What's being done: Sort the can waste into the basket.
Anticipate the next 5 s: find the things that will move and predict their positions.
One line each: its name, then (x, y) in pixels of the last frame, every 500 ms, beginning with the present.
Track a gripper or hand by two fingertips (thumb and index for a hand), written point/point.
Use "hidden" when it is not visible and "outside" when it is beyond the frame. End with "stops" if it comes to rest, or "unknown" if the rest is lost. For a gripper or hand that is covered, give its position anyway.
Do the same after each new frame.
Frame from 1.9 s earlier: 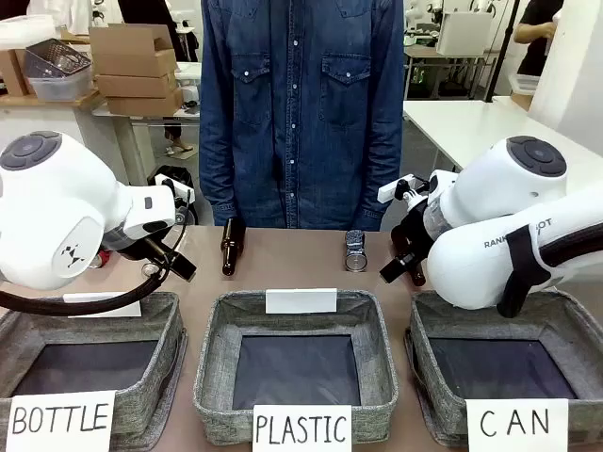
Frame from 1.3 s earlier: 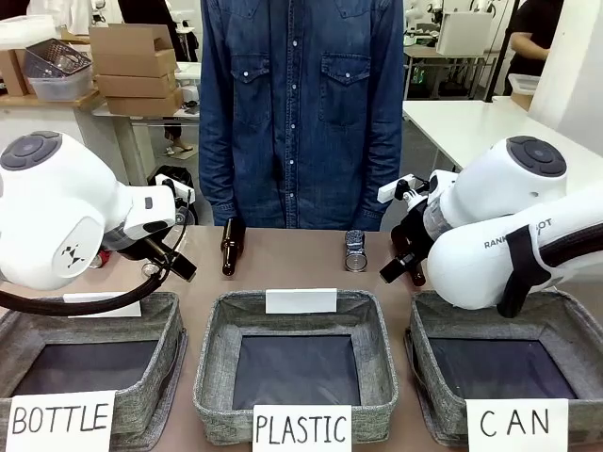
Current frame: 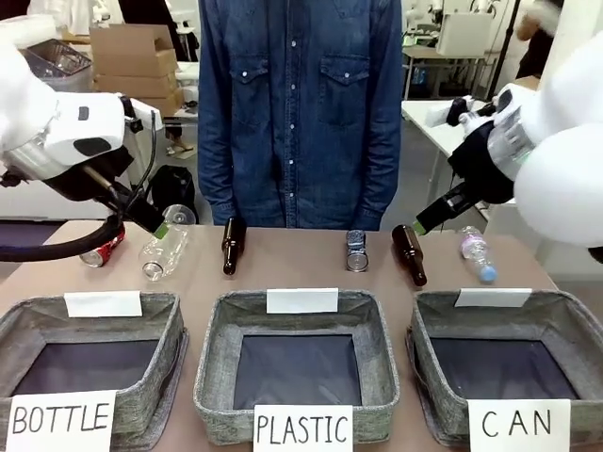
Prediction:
large clear plastic bottle: (166, 244) (166, 244) (166, 244) (166, 244) (166, 244) (164, 244) (174, 233) (227, 164) (285, 84) (286, 148) (287, 285)
hand on the left: outside outside outside outside (225, 217)/(210, 228) (194, 221)/(170, 231) (196, 225)/(160, 236) (229, 147)/(207, 169) (259, 59)/(272, 87) (277, 116)/(268, 146) (294, 240)/(305, 281)
robot's left gripper: (159, 231)/(123, 208) (159, 209)/(137, 207) (110, 156)/(110, 197) (122, 162)/(118, 204) (113, 157)/(110, 200) (65, 181)/(30, 196) (64, 194)/(15, 191) (99, 198)/(71, 203) outside (44, 214)/(13, 217) (79, 222)/(44, 214)
robot's right gripper: (456, 205)/(419, 227) (447, 192)/(419, 201) (473, 182)/(490, 154) (463, 197)/(481, 162) (473, 193)/(494, 157) stops

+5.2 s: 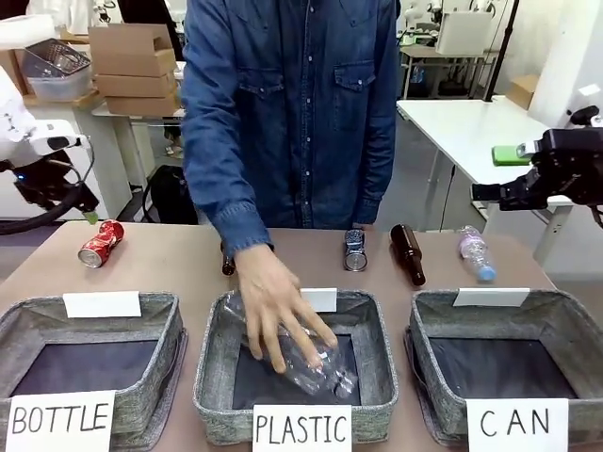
crushed red can: (102, 244) (102, 244) (102, 244) (102, 244) (100, 233) (97, 205) (91, 198) (82, 210) (74, 222) (284, 254) (494, 285)
large clear plastic bottle: (291, 347) (293, 364) stops
hand on the left: (301, 294)/(335, 343) (297, 284)/(317, 311) (263, 195)/(260, 204) outside outside outside outside outside outside outside outside
hand on the right: outside outside outside outside outside outside outside outside (457, 250)/(489, 250) (399, 184)/(400, 194) (341, 117)/(312, 137)
robot's left gripper: (95, 222)/(62, 216) (114, 237)/(85, 236) (124, 243)/(101, 243) (116, 250)/(102, 249) (115, 246)/(110, 246) (109, 231)/(109, 231) (110, 216)/(110, 216) (94, 260)/(94, 260) (118, 253)/(118, 253) (395, 307)/(395, 307) (488, 313)/(488, 313)
robot's right gripper: (472, 194)/(493, 158) (472, 194)/(493, 158) (472, 194)/(493, 158) (472, 194)/(493, 158) (472, 194)/(493, 158) (472, 194)/(493, 158) (473, 193)/(493, 158) (473, 194)/(493, 158) (473, 194)/(493, 158) (588, 184)/(593, 156) outside

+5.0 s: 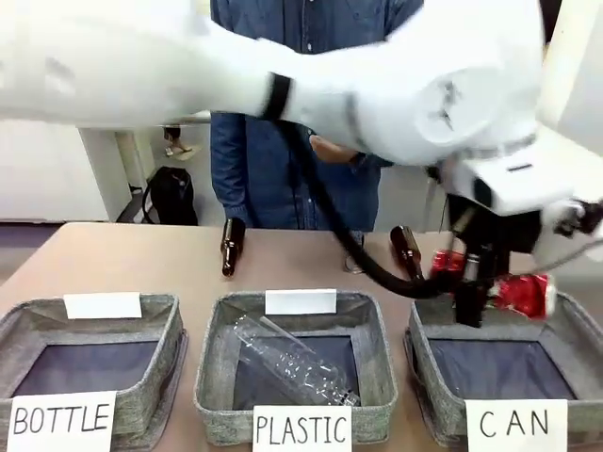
crushed red can: (494, 285) (527, 293) (526, 309) (491, 353) (495, 355) stops
small water bottle with blue cap: hidden hidden hidden hidden (329, 117) (330, 119) (332, 140) (341, 240) (352, 333) (350, 347) (348, 362)
hand on the right: (341, 117)/(312, 137) (341, 115)/(312, 136) (343, 115)/(316, 138) (343, 113)/(316, 137) (345, 110)/(311, 133) (345, 111)/(311, 133) (343, 128)/(321, 156) (334, 211)/(361, 250) (338, 295)/(373, 328) (343, 262)/(366, 282) (349, 229)/(358, 235)
robot's left gripper: (488, 313)/(488, 313) (516, 320)/(516, 320) (510, 335)/(519, 306) (511, 332)/(520, 303) (494, 327)/(505, 292) (411, 278)/(419, 243) (185, 217)/(184, 204) outside (19, 202)/(15, 245) (13, 214)/(8, 254) (13, 214)/(8, 254)
robot's right gripper: outside outside outside outside outside outside (489, 196)/(481, 170) (481, 195)/(474, 164) (497, 195)/(490, 163) stops

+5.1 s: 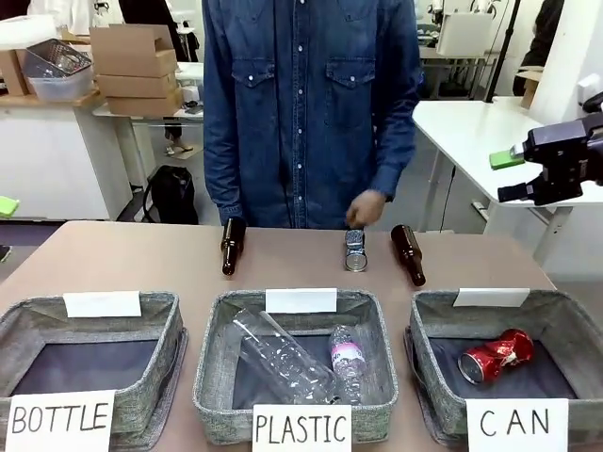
brown glass bottle: (233, 244) (233, 244) (233, 244) (233, 244) (233, 244) (236, 241) (259, 188) (287, 114) (300, 74) (198, 226) (135, 284)
crushed black and silver can: (355, 250) (355, 250) (355, 250) (355, 250) (355, 250) (355, 251) (356, 252) (396, 248) (463, 242) (467, 240) (506, 275)
hand on the left: outside outside outside outside (249, 224)/(231, 232) (253, 226)/(229, 240) (268, 174)/(253, 194) (279, 101)/(290, 119) (279, 72)/(310, 78) (205, 190)/(179, 241) (156, 253)/(117, 286)
hand on the right: (350, 222)/(356, 226) (356, 232)/(362, 237) outside outside outside outside outside outside outside outside outside
robot's right gripper: (498, 195)/(490, 162) (439, 212)/(410, 195) (395, 226)/(359, 222) (381, 236)/(346, 232) (363, 257)/(342, 256) (363, 256)/(344, 255) (363, 256)/(347, 256) (367, 252)/(353, 250) (458, 255)/(450, 245) (463, 249)/(456, 239) (569, 313)/(573, 315)

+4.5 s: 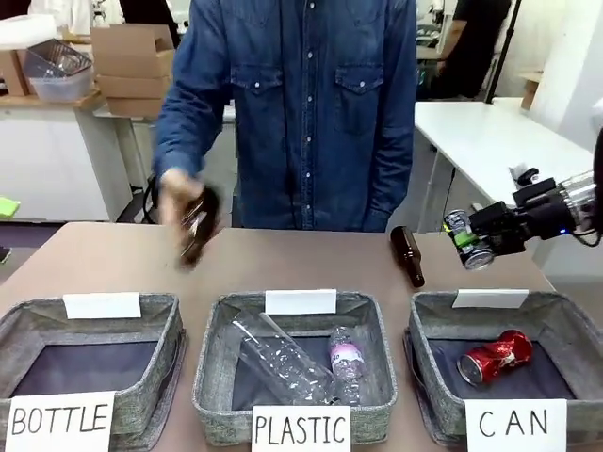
brown glass bottle: (198, 226) (135, 284) (72, 342) (59, 355) stops
crushed black and silver can: (467, 240) (506, 275) (545, 309) (550, 320) (552, 346) (553, 373) stops
brown glass bottle: (408, 253) (408, 253) (408, 253) (408, 253) (408, 253) (408, 253) (408, 253) (403, 255) (360, 201) (306, 110) (305, 95)
hand on the left: (205, 190)/(179, 241) (156, 253)/(117, 286) (106, 316)/(56, 331) (202, 223)/(192, 234) outside outside outside outside outside outside outside
hand on the right: outside outside outside outside outside outside outside (373, 221)/(382, 227) (357, 194)/(367, 206) (320, 102)/(302, 121) (321, 91)/(303, 108)
robot's left gripper: (12, 214)/(7, 254) (12, 214)/(7, 254) outside outside outside outside outside outside stops
robot's right gripper: (463, 249)/(456, 239) (569, 313)/(573, 315) (555, 330)/(560, 336) (545, 325)/(548, 330) (544, 304)/(545, 312) (544, 299)/(544, 308) (531, 289)/(539, 280) (548, 210)/(578, 155) (535, 229)/(559, 180) stops

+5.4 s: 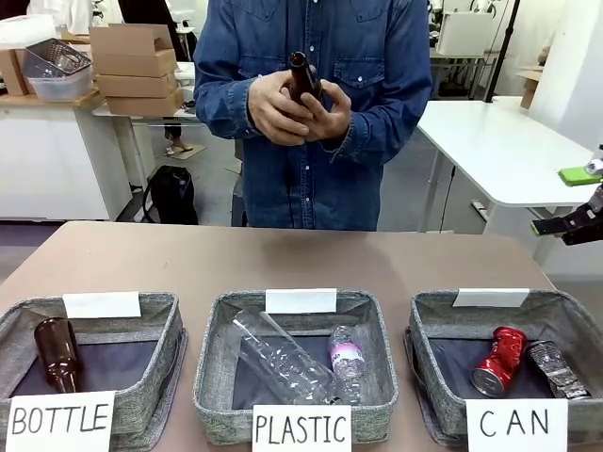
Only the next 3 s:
brown glass bottle: (304, 84) (257, 106) (158, 258) (116, 353) (114, 357) (108, 359) (106, 360)
hand on the left: (294, 73)/(313, 115) (266, 101)/(260, 134) (181, 250)/(143, 279) (171, 287)/(136, 308) (222, 200)/(211, 208) outside outside
hand on the right: (321, 83)/(303, 97) (334, 160)/(330, 181) (352, 222)/(358, 228) outside outside outside outside

